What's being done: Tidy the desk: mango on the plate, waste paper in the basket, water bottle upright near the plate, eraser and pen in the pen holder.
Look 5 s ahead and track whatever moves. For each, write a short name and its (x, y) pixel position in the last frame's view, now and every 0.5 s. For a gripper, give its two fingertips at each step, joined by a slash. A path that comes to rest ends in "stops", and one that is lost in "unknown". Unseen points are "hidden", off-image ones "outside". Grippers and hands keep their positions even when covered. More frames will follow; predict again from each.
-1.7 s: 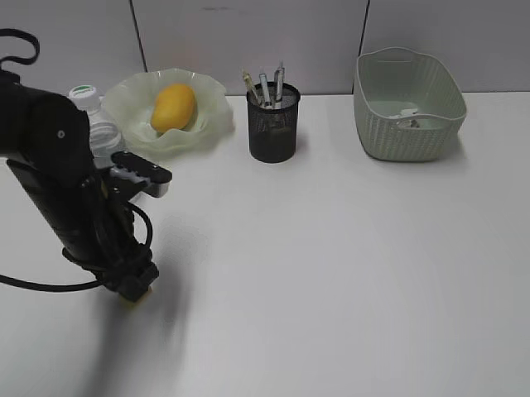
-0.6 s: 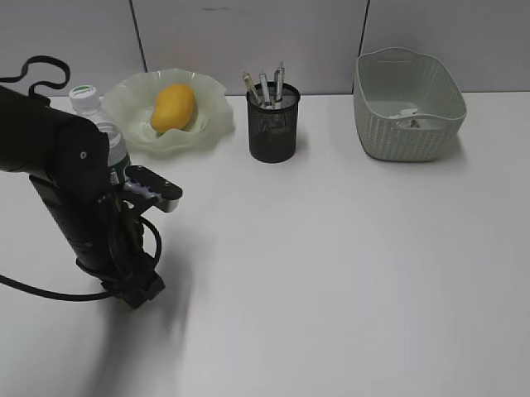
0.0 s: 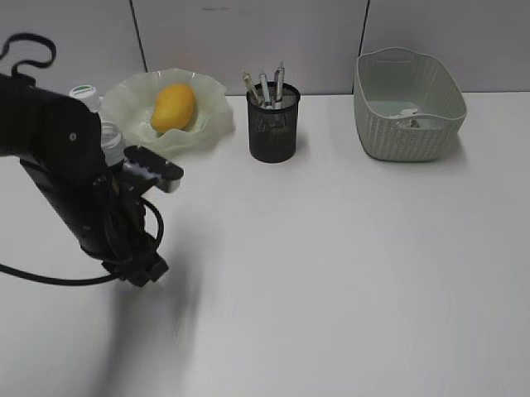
small yellow eraser: hidden hidden (259, 28) (267, 34) (281, 41) (282, 54) (279, 71) (277, 78) hidden hidden hidden
robot's left gripper: (133, 266)/(144, 275) (198, 145)/(211, 151) (246, 40)/(260, 43) (257, 50)/(271, 52) (275, 48)/(288, 50) (275, 57)/(287, 59) (271, 78)/(283, 81) (270, 85)/(282, 87) (265, 82)/(290, 89) (264, 65)/(292, 72) (256, 1)/(289, 8)

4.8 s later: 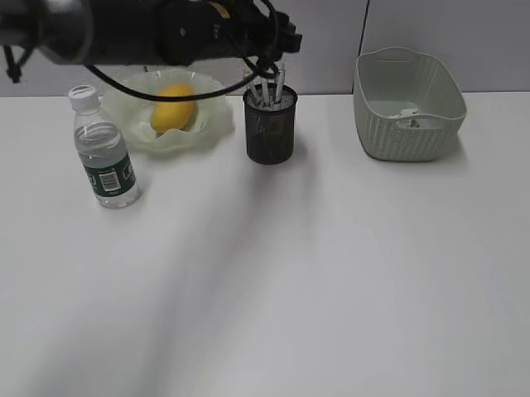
robot's left gripper: (261, 22)/(292, 29) (236, 4)/(270, 11) (85, 7)/(119, 9) (1, 27)/(37, 26) outside outside outside stops

